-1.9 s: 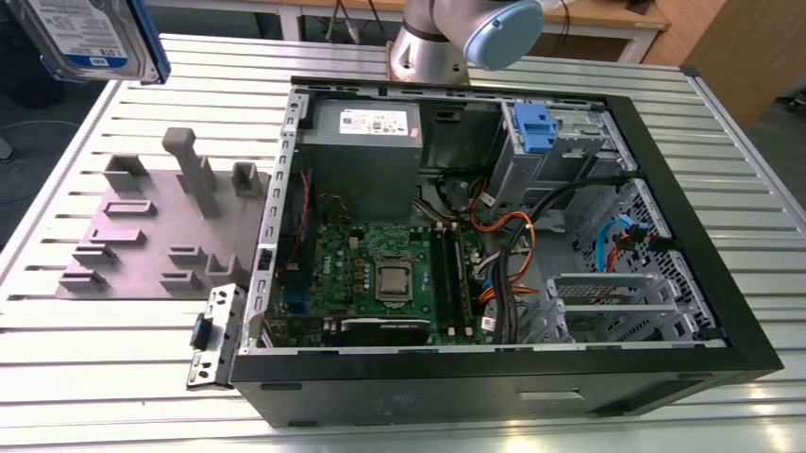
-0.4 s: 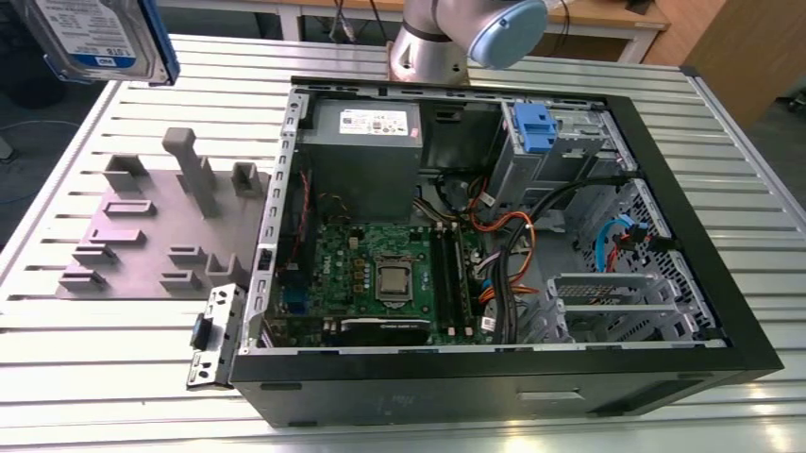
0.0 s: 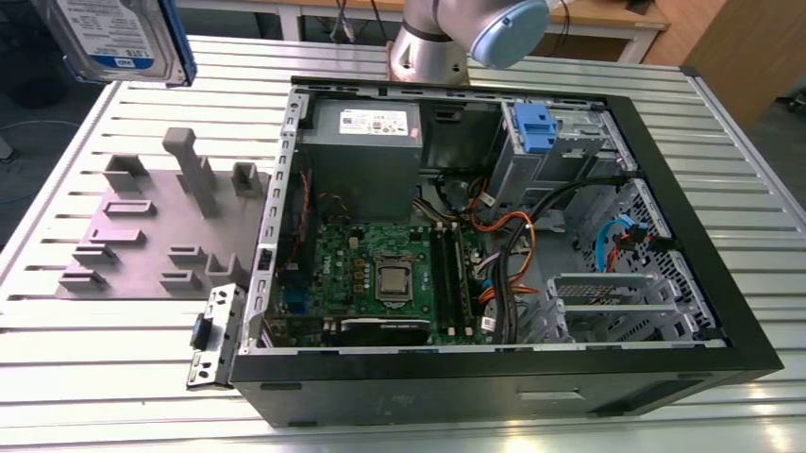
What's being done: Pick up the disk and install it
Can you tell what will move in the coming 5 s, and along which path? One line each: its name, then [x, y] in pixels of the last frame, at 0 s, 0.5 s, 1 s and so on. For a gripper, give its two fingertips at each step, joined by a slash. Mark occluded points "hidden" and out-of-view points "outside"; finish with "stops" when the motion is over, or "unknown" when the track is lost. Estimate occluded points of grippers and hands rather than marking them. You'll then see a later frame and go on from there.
hard disk in blue caddy: [115, 20] [139, 22] [164, 23] [184, 24] [184, 29] [183, 35] [197, 40] [211, 45] [232, 48] [253, 50] [261, 57]
gripper: outside outside outside outside outside outside outside outside/[141, 2] outside/[172, 5] outside/[203, 8] outside/[211, 15]

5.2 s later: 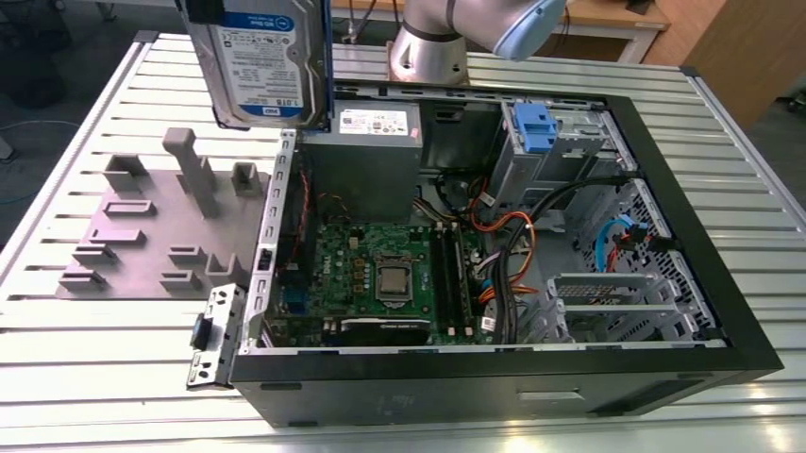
hard disk in blue caddy: [264, 59] [273, 66] [295, 69] [322, 71] [351, 73] [379, 75] [406, 77] [425, 81] [434, 88] [453, 92] [475, 96]
gripper: [218, 2]/[209, 20] [223, 11]/[215, 29] [250, 15]/[244, 34] [279, 17]/[274, 36] [309, 20]/[305, 39] [338, 23]/[335, 42] [366, 26]/[365, 45] [387, 30]/[387, 50] [391, 41]/[392, 61] [416, 47]/[418, 67] [434, 51]/[436, 71]

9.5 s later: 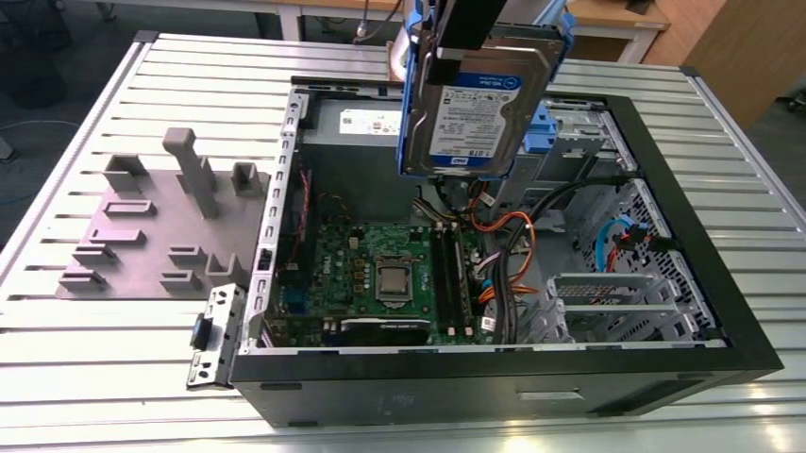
hard disk in blue caddy: [479, 103] [479, 104] [479, 104] [479, 104] [479, 105] [480, 108] [482, 119] [485, 131] [487, 144] [490, 157] [509, 166]
gripper: [435, 59]/[438, 80] [435, 59]/[438, 81] [435, 60]/[438, 81] [435, 60]/[438, 81] [436, 61]/[439, 82] [436, 64]/[439, 86] [436, 65]/[439, 87] [437, 70]/[440, 93] [439, 87]/[443, 111] [442, 109]/[446, 135] [459, 122]/[464, 149]

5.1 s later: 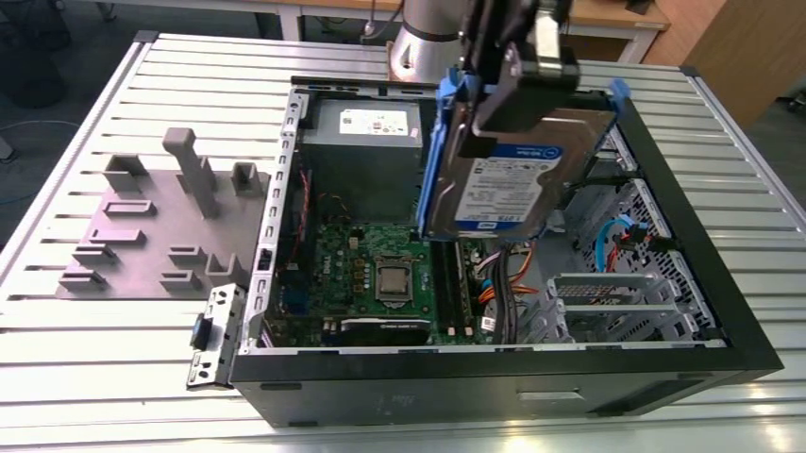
hard disk in blue caddy: [513, 167] [531, 181] [549, 195] [567, 209] [602, 212] [629, 216] [651, 219] [658, 223] [665, 227] [673, 232] [671, 239]
gripper: [466, 123]/[471, 150] [490, 134]/[496, 162] [495, 158]/[503, 189] [523, 169]/[531, 201] [554, 175]/[565, 206] [586, 179]/[598, 211] [612, 182]/[626, 214] [625, 187]/[639, 218] [639, 193]/[653, 224] [640, 198]/[655, 229] [639, 205]/[654, 237]

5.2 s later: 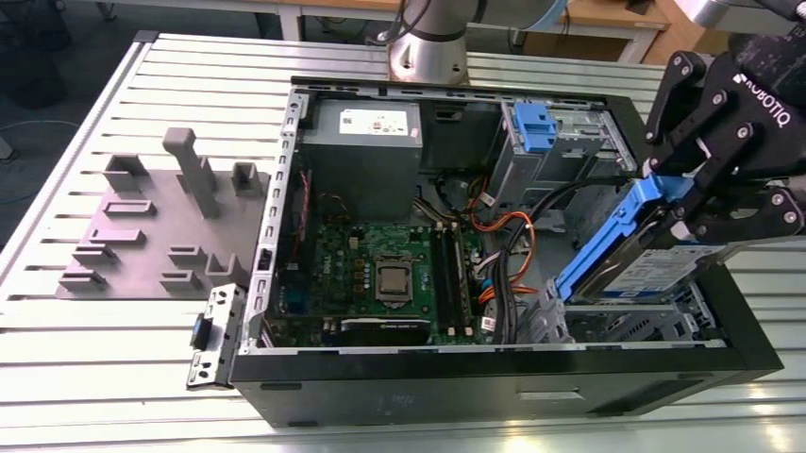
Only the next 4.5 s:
hard disk in blue caddy: [670, 242] [669, 242] [644, 265] [596, 310] stops
gripper: [638, 208]/[653, 239] [638, 210]/[652, 241] [638, 210]/[652, 242] [633, 205]/[654, 252] [627, 213]/[646, 258] [625, 235]/[632, 252] [623, 249]/[623, 250] [618, 255]/[618, 256] [612, 261]/[612, 262] [607, 267]/[607, 268]

